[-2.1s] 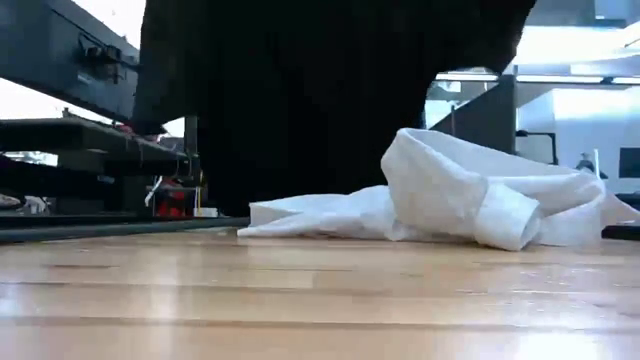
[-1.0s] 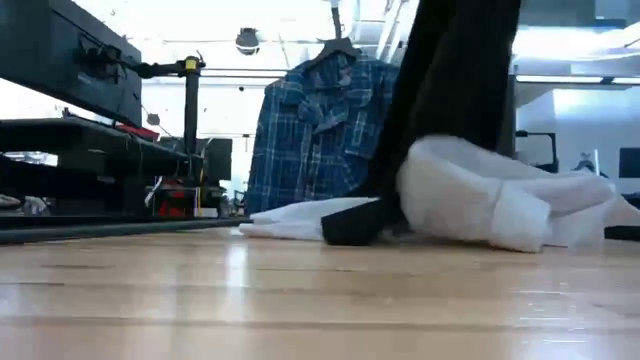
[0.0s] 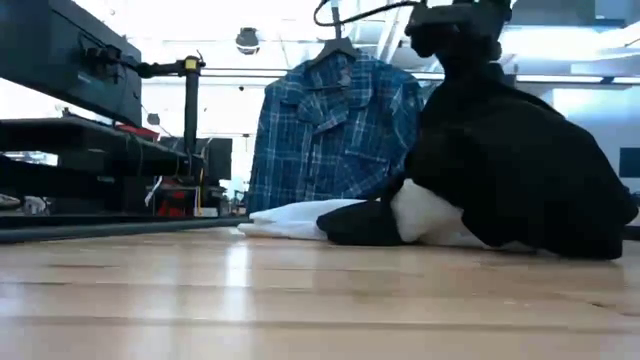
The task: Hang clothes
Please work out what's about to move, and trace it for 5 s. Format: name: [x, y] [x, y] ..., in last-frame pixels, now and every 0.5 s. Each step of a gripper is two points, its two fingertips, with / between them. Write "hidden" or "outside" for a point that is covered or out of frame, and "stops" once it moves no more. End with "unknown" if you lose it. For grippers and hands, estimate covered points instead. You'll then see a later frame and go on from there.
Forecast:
blue plaid shirt: [335, 138] [335, 138] [335, 138] [335, 138] [335, 138] [335, 138] [335, 138] [335, 138] [335, 138] [337, 135] [348, 129]
dark gray hanger: hidden hidden hidden [215, 83] [188, 130] [162, 176] [135, 223] stops
robot's left gripper: outside outside outside [211, 133]/[212, 132] [178, 182]/[181, 182] [160, 177]/[169, 168] [169, 164]/[178, 156] [222, 142]/[233, 132] stops
robot's right gripper: [438, 128]/[438, 128] [427, 120]/[432, 125] [419, 71]/[428, 86] [390, 57]/[400, 71] [388, 57]/[399, 71] [390, 59]/[400, 72] [398, 53]/[406, 60] [406, 62]/[415, 64] [394, 78]/[399, 84] [380, 76]/[381, 78] [383, 66]/[384, 67]

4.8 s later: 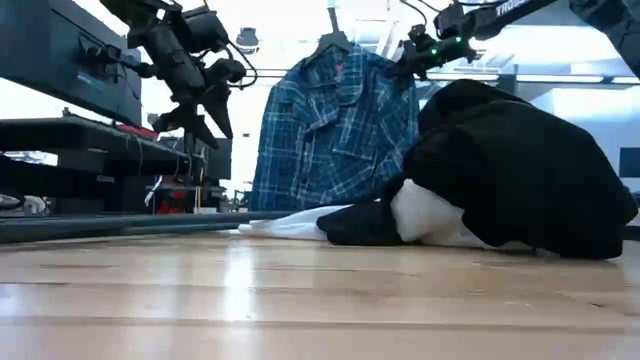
blue plaid shirt: [338, 133] [363, 124] [370, 105] [336, 105] [312, 105] [302, 104] [294, 102] [287, 100] [320, 99] [393, 111] [458, 98]
dark gray hanger: [338, 58] [355, 48] [365, 12] hidden hidden hidden hidden hidden hidden hidden hidden
robot's left gripper: [221, 144]/[232, 136] [224, 137]/[234, 129] [251, 63]/[258, 56] outside outside outside outside outside outside outside outside
robot's right gripper: [380, 77]/[380, 78] [397, 48]/[397, 48] [405, 6]/[405, 7] outside outside outside outside outside outside outside outside

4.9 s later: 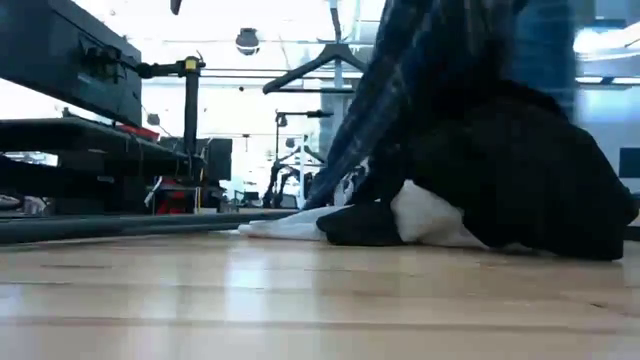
blue plaid shirt: [455, 95] [471, 110] [487, 125] [490, 128] [490, 128] [490, 128] [491, 129] [496, 131] [494, 135] stops
dark gray hanger: hidden hidden [195, 12] [173, 72] [147, 141] [135, 185] [135, 211] stops
robot's left gripper: outside outside [220, 24]/[222, 22] [196, 95]/[199, 95] [147, 156]/[152, 156] [107, 166]/[118, 167] [136, 91]/[143, 79] [185, 10]/outside [181, 11]/outside [175, 23]/[176, 9] [178, 28]/[181, 17]
robot's right gripper: outside [457, 15]/[457, 15] [455, 116]/[464, 123] [457, 101]/[464, 112] [462, 96]/[464, 107] [461, 96]/[465, 107] [457, 46]/[456, 62] outside outside/[498, 19] outside/[580, 6] outside

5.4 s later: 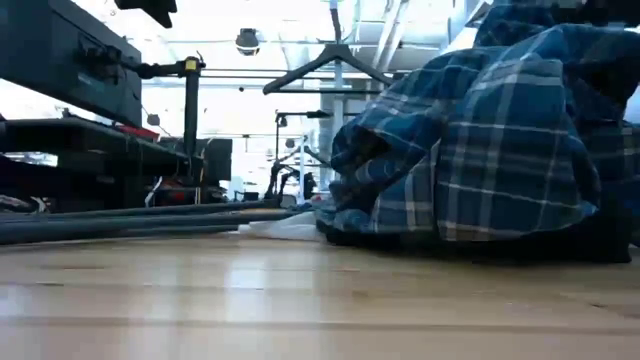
robot's left gripper: [174, 26]/[178, 13] [187, 19]/[190, 6] [186, 19]/[189, 5] [225, 16]/[225, 3] [204, 63]/[201, 50] [177, 98]/[171, 85] [176, 108]/[170, 99] stops
robot's right gripper: outside/[500, 29] [522, 39]/[501, 64] [509, 90]/[492, 112] stops

